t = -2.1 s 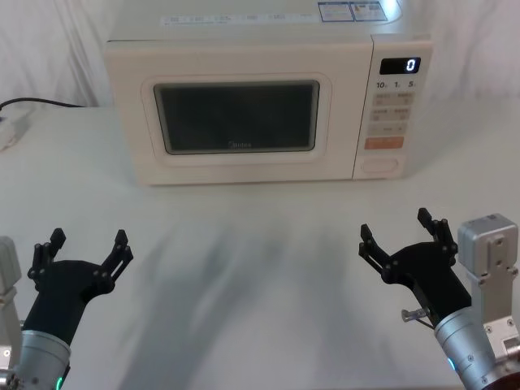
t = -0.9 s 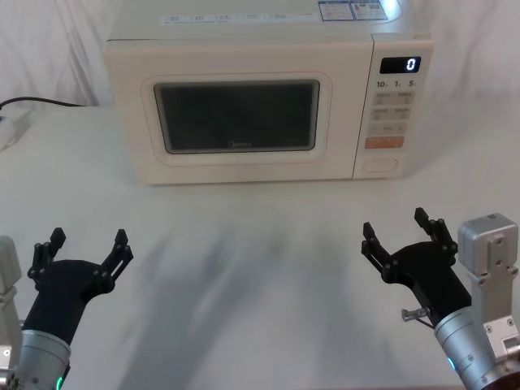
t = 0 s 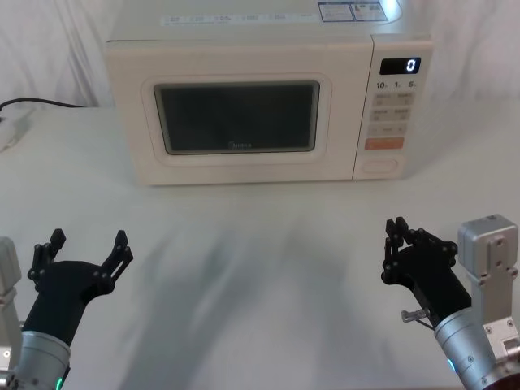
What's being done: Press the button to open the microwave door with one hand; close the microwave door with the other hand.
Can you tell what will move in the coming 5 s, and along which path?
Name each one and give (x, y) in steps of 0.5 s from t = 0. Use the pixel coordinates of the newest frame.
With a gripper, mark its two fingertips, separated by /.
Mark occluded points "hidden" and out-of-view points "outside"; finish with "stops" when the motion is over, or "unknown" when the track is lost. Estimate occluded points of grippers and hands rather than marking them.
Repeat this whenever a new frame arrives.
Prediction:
right gripper: (390, 221)/(400, 219) (392, 223)/(399, 222) (388, 204)/(394, 202) (383, 184)/(389, 183) (384, 172)/(390, 171) (381, 165)/(387, 163) stops

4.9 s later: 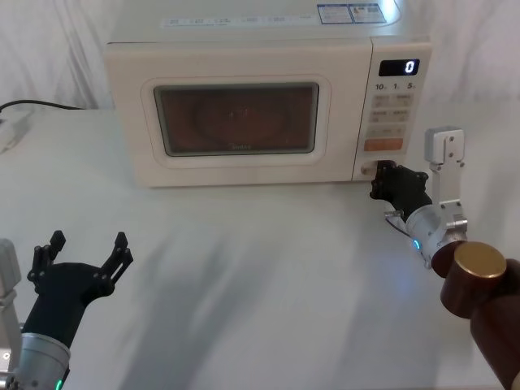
cream microwave door: (240, 113) (223, 158) (193, 177) (163, 196) stops
right gripper: (379, 162)/(385, 161) (377, 160)/(383, 159) (379, 163)/(385, 162) (382, 167)/(388, 166) (400, 178)/(406, 177) (418, 188)/(425, 188) (422, 188)/(428, 188) (419, 188)/(426, 188) (409, 189)/(415, 188) (405, 189)/(417, 188) (395, 190)/(426, 186)

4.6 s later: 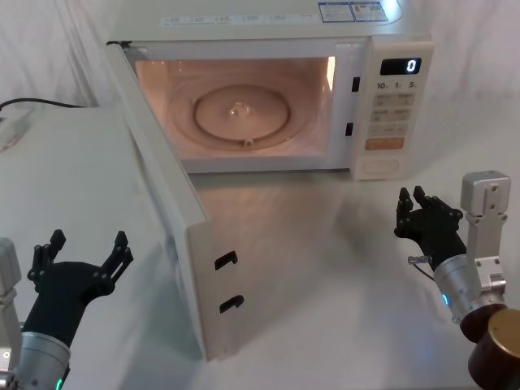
cream microwave door: (163, 196) (163, 196) (163, 196) (163, 196) (163, 196) (163, 196) (163, 196) (163, 196) (164, 195) (181, 188) (201, 175)
left gripper: (59, 232)/(121, 233) (59, 232)/(121, 233) (62, 231)/(119, 233) (69, 231)/(112, 233) (82, 233)/(97, 234) (79, 219)/(85, 219) (71, 187)/(78, 188) (85, 157)/(92, 158) (114, 138)/(121, 140) (142, 126)/(149, 128) (171, 117)/(179, 119)
right gripper: (404, 189)/(418, 188) (393, 190)/(428, 186) (386, 191)/(435, 184) stops

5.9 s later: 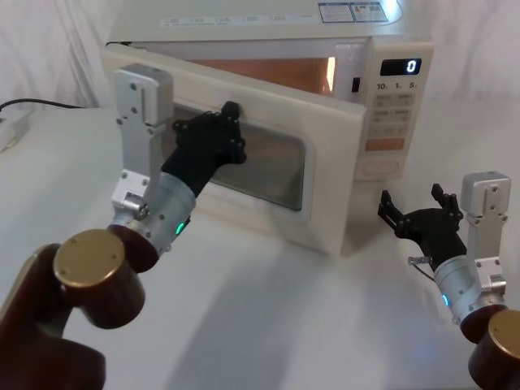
cream microwave door: (232, 149) (237, 136) (239, 126) (240, 119) (241, 116) stops
left gripper: (229, 103)/(236, 105) (246, 90)/(252, 92) (249, 80)/(255, 81) (247, 72)/(253, 73) (251, 68)/(258, 70) (255, 64)/(261, 65) (257, 61)/(263, 63) (259, 59)/(265, 61) (254, 64)/(260, 66) (238, 79)/(244, 81) (217, 100)/(224, 101)

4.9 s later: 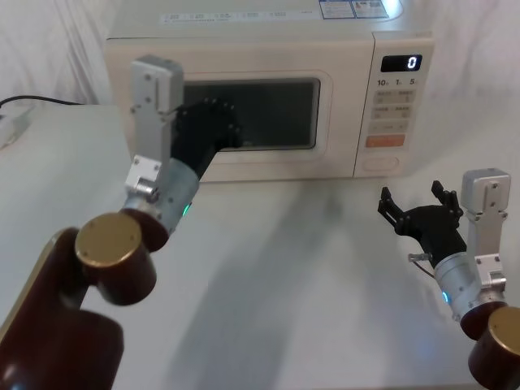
left gripper: (225, 91)/(232, 93) (187, 135)/(193, 136) (149, 177)/(156, 179) (144, 190)/(151, 191) (138, 193)/(156, 195) (132, 191)/(166, 193) (125, 192)/(172, 196) (119, 193)/(176, 197) stops

